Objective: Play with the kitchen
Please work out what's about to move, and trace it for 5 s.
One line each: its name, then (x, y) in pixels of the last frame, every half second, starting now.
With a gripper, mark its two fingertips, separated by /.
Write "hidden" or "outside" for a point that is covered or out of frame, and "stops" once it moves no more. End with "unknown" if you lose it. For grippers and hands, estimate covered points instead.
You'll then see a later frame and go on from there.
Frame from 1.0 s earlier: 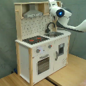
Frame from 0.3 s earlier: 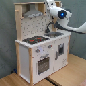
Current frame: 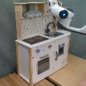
gripper: (47, 1)/(48, 10) (51, 0)/(52, 10) (55, 1)/(56, 10) (59, 3)/(60, 12) (64, 4)/(65, 13) (69, 5)/(70, 14) (72, 4)/(72, 13) (72, 6)/(72, 14) (71, 5)/(71, 13) (68, 4)/(68, 12) (62, 4)/(63, 12)

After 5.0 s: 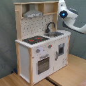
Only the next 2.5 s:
white toy microwave door: (60, 8) (57, 8) (55, 8) (53, 8) (53, 8) (52, 8)
gripper: (62, 4)/(63, 12) (58, 4)/(59, 11) (53, 3)/(55, 11) (50, 4)/(51, 11) (46, 3)/(48, 11) outside/(51, 7)

